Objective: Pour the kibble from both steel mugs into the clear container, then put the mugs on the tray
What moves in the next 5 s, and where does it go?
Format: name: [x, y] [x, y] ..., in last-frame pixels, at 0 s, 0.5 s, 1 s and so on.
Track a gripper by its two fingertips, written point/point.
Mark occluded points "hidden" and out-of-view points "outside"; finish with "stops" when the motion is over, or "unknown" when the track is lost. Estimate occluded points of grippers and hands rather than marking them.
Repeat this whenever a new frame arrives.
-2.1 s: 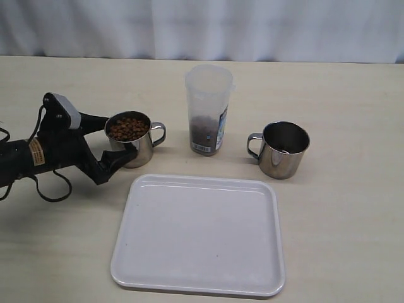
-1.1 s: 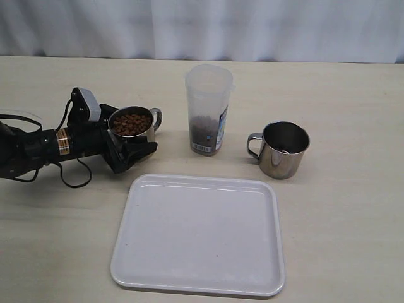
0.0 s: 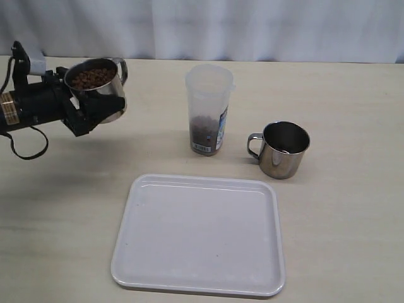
steel mug: [98, 90] [122, 51] [134, 52] [134, 77] [131, 98] [128, 80] [125, 48] [154, 43] [163, 42] [170, 41] [174, 40]
robot's left gripper: [109, 83]/[124, 100] [117, 36]/[145, 61] [128, 40]/[155, 66] [112, 76]/[138, 104] [132, 91]/[156, 121] [119, 64]/[144, 97] [113, 34]/[142, 66] [147, 29]/[169, 62] [160, 36]/[177, 71] [166, 32]/[179, 68] [171, 30]/[180, 67]

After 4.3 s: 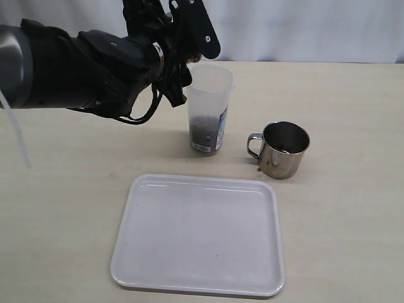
steel mug: [168, 41] [172, 40] [175, 39] [176, 40] [178, 40] [177, 39] [178, 41] [180, 41] [181, 41] [183, 40] [185, 40]
robot's left gripper: [164, 22]/[180, 58] [168, 29]/[179, 66] [173, 22]/[182, 59] [175, 21]/[179, 59] [177, 22]/[179, 60] [178, 18]/[179, 56] [179, 18]/[178, 56] [182, 18]/[179, 56] [185, 18]/[179, 55] [191, 19]/[182, 56] [192, 19]/[181, 55]

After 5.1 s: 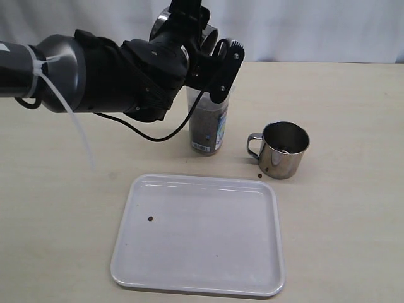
steel mug: [185, 40] [189, 36] [191, 35] [195, 33] [201, 31] [205, 32] [208, 37] [192, 26] [181, 76] [174, 133] [172, 156]
robot's left gripper: [193, 20]/[181, 55] [202, 16]/[186, 50] [205, 17]/[185, 49] [213, 15]/[189, 45] [223, 6]/[196, 35] [227, 13]/[196, 36] [232, 24]/[198, 43] [210, 14]/[182, 42] [187, 45]/[182, 89] [167, 145]/[160, 182] [173, 167]/[168, 194]

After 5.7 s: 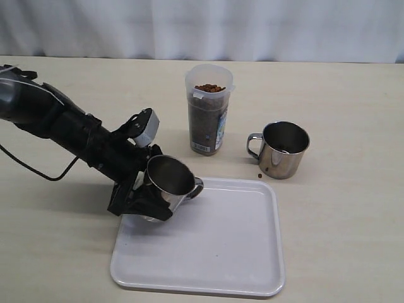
robot's left gripper: [179, 183]/[174, 209] [185, 178]/[183, 203] [183, 182]/[179, 208] [182, 181]/[177, 212] [183, 160]/[177, 194] [134, 63]/[136, 65] outside outside outside outside outside

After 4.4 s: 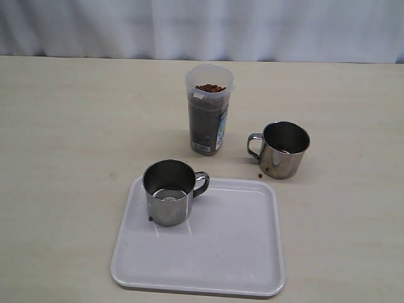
robot's right gripper: outside outside outside outside outside outside outside [296, 162]/[329, 150] [281, 154]/[308, 138] [269, 138]/[294, 123] [265, 152]/[285, 133]

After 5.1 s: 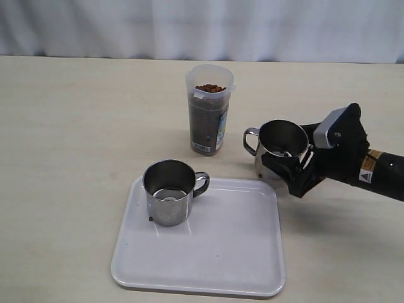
steel mug: [279, 150] [260, 190] [247, 208] [243, 211] stops
robot's right gripper: [266, 153]/[285, 133] [253, 207]/[262, 174] [239, 215]/[247, 182] [238, 217]/[247, 178] [274, 163]/[294, 144] outside outside outside outside outside outside

